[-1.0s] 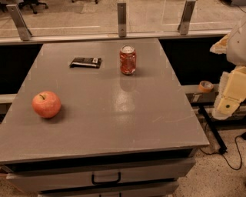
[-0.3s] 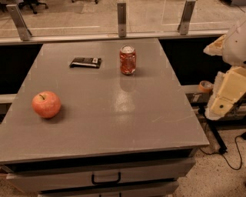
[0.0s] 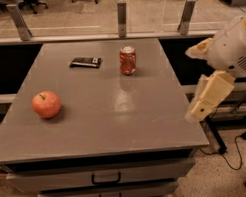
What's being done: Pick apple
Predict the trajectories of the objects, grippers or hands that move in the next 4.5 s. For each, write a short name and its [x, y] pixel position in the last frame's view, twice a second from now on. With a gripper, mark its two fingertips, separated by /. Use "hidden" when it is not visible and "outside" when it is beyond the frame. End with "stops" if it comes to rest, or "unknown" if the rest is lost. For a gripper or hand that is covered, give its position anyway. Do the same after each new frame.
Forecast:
red apple: [47, 104] [47, 104] [47, 104] [47, 104] [47, 104] [46, 104] [46, 104] [46, 104] [46, 102] [59, 91]
robot gripper: [190, 118]/[186, 53] [128, 114]/[142, 49] [75, 107]/[107, 40] [72, 114]/[103, 51] [69, 119]/[95, 62] [64, 122]/[83, 72] [53, 120]/[68, 80] [42, 118]/[53, 89] [38, 115]/[47, 91] [49, 103]/[63, 79]

